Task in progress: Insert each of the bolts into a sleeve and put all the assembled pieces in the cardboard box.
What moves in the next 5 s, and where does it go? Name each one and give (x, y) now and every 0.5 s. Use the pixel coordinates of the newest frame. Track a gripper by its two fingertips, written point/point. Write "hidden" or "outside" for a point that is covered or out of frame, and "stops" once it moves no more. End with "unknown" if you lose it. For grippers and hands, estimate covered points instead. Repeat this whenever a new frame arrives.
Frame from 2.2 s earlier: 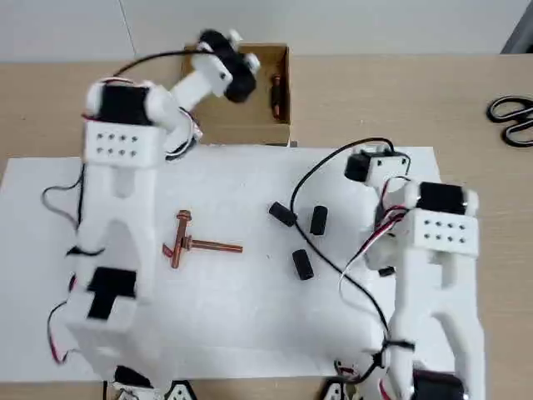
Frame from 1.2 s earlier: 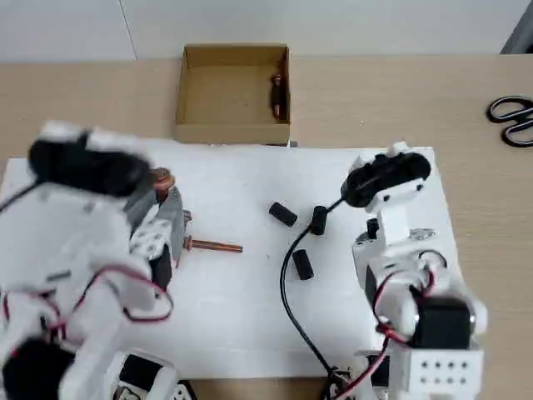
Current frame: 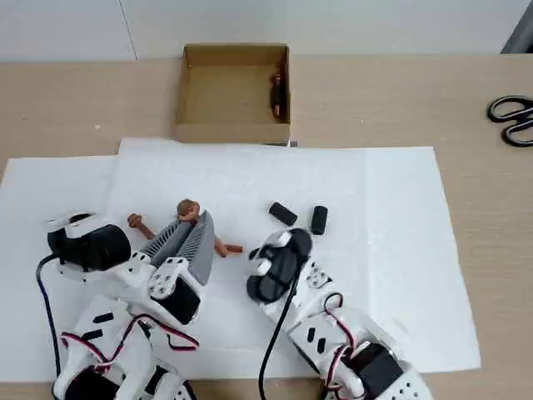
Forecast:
copper bolt: (205, 230) (222, 234) (233, 239) (237, 245) (240, 250) (240, 258) (240, 264) (247, 266) (253, 267) (257, 269) (276, 257)
black sleeve: (258, 258) (260, 261) (261, 263) hidden hidden hidden hidden hidden hidden (257, 269) hidden
left gripper: (182, 217)/(206, 212) (201, 221)/(224, 217) (214, 225)/(237, 223) (219, 231)/(242, 230) (224, 238)/(246, 236) (225, 246)/(248, 245) (226, 253)/(249, 257) (230, 249)/(252, 268) (229, 243)/(250, 265) (227, 241)/(244, 253) (197, 226)/(208, 231)
right gripper: (249, 265)/(267, 253) (252, 268)/(270, 256) (253, 270)/(271, 258) (251, 272)/(269, 259) (249, 273)/(266, 260) (246, 274)/(263, 262) (242, 274)/(260, 262) (242, 273)/(260, 261) (245, 274)/(263, 262) (249, 275)/(267, 263) (267, 262)/(286, 250)

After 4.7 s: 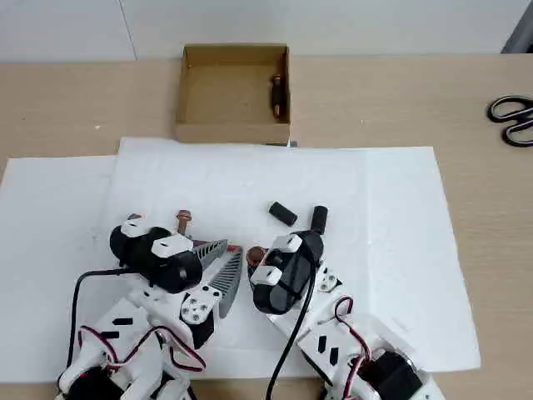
copper bolt: (258, 270) (287, 248) (342, 140) (305, 73) (265, 62) (252, 73) (246, 98) (235, 107) (233, 107) hidden (231, 107)
black sleeve: (257, 269) hidden (342, 140) (304, 72) (264, 61) (252, 73) (245, 97) (235, 107) (233, 107) hidden (231, 107)
left gripper: (227, 240)/(242, 248) (177, 217)/(185, 219) (166, 230)/(174, 232) (166, 230)/(174, 232) (168, 235)/(176, 236) stops
right gripper: (250, 276)/(268, 263) (279, 252)/(297, 242) (328, 138)/(352, 135) (294, 76)/(315, 72) (253, 62)/(275, 60) (243, 77)/(263, 72) (241, 88)/(268, 83) (255, 119)/(282, 115) (267, 163)/(292, 154) (265, 194)/(290, 180) (263, 207)/(288, 192)

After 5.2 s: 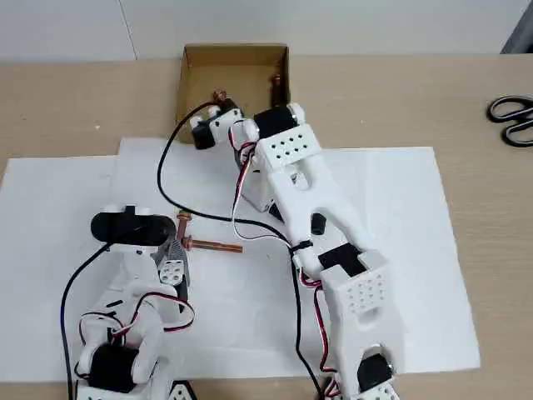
copper bolt: (231, 107) (229, 108) (228, 108) (226, 108) (224, 109) (218, 113) (211, 117) stops
black sleeve: (231, 107) (230, 109) (229, 110) (228, 111) (226, 112) (221, 116) (215, 119) stops
black sleeve: (283, 214) (283, 215) (284, 215) (284, 216) (285, 215) hidden hidden (257, 103) hidden hidden hidden
left gripper: (169, 238)/(177, 240) (169, 238)/(177, 240) (169, 238)/(177, 240) (169, 238)/(177, 240) (169, 238)/(177, 240) (168, 236)/(177, 237) (157, 227)/(165, 227) (130, 207)/(137, 207) (123, 187)/(138, 187) (127, 175)/(151, 174) (150, 195)/(177, 195)
right gripper: (264, 211)/(289, 195) (268, 215)/(289, 199) (271, 219)/(290, 203) (274, 221)/(290, 207) (275, 220)/(289, 206) (264, 185)/(278, 172) (251, 141)/(267, 128) (249, 119)/(265, 102) (255, 125)/(272, 110) (263, 136)/(279, 122) (265, 135)/(281, 121)

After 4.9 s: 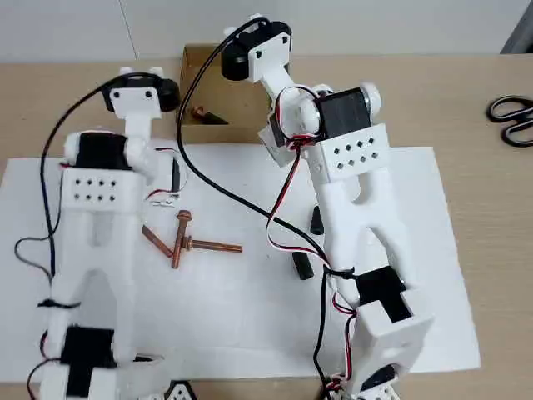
copper bolt: (180, 238) (180, 238) (180, 238) (179, 238) (179, 238) (176, 234) (165, 228) (153, 222) (142, 215) (175, 212) (208, 209)
left gripper: (147, 188)/(175, 188) (162, 223)/(187, 222) (168, 220)/(192, 220) (167, 224)/(189, 227) (169, 228)/(187, 232) (169, 223)/(185, 227) (159, 217)/(177, 217) (146, 211)/(166, 207) (133, 205)/(156, 198) (161, 202)/(185, 195) (189, 199)/(213, 192)
right gripper: (265, 135)/(281, 121) (265, 135)/(281, 121) (265, 135)/(281, 121) (265, 135)/(281, 121) (265, 135)/(281, 121) (265, 135)/(281, 121) (277, 165)/(295, 152) (292, 202)/(311, 190) (307, 239)/(327, 229) (282, 243)/(303, 232) (257, 247)/(279, 234)

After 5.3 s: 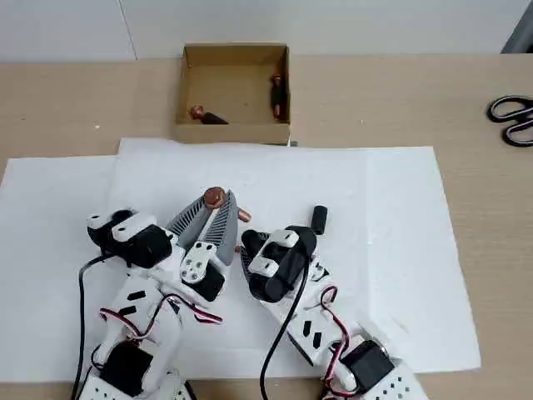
copper bolt: (227, 207) (228, 215) (229, 224) (231, 231) (231, 234) (230, 235) (231, 235) (232, 236) (231, 235) (231, 236) (232, 240)
black sleeve: (253, 243) (254, 244) (256, 244) (255, 248) (251, 256) (250, 258) (251, 258) hidden (247, 259) stops
left gripper: (206, 197)/(231, 191) (208, 203)/(232, 198) (210, 209)/(234, 206) (212, 213)/(236, 211) (212, 213)/(237, 212) (211, 215)/(235, 213) (212, 215)/(236, 213) (212, 214)/(236, 212) (211, 214)/(236, 212) (211, 215)/(235, 213) (213, 220)/(237, 218)
right gripper: (242, 249)/(264, 236) (244, 249)/(265, 236) (246, 250)/(267, 237) (246, 255)/(266, 242) (244, 263)/(262, 250) (243, 264)/(261, 252) (241, 267)/(260, 255) stops

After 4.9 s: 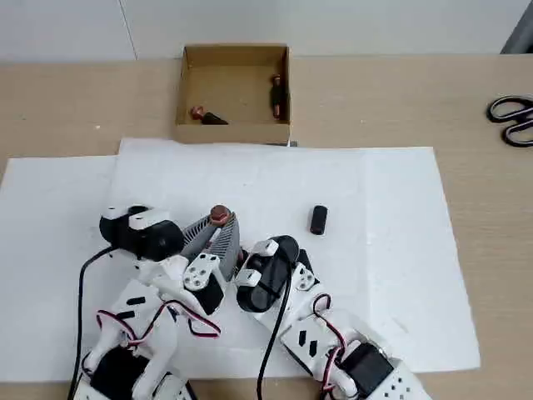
copper bolt: (231, 236) (236, 253) (238, 261) (239, 261) (241, 261) (243, 261) (244, 262) (278, 228) (320, 185) (312, 107) (281, 44)
black sleeve: (246, 261) (248, 261) hidden hidden hidden hidden (246, 262) (278, 229) (319, 187) (311, 109) (281, 45)
left gripper: (211, 216)/(235, 213) (220, 234)/(243, 233) (224, 245)/(248, 244) (223, 245)/(251, 246) (218, 240)/(247, 243) (212, 234)/(241, 239) (206, 227)/(234, 236) (158, 230)/(177, 235) (98, 236)/(106, 234) (99, 238)/(106, 237) (99, 242)/(106, 241)
right gripper: (238, 267)/(257, 255) (239, 268)/(257, 256) (236, 270)/(254, 257) (234, 269)/(252, 257) (235, 269)/(253, 256) (237, 269)/(255, 256) (239, 268)/(256, 256) (269, 230)/(290, 223) (306, 182)/(332, 181) (296, 110)/(323, 108) (268, 49)/(292, 48)

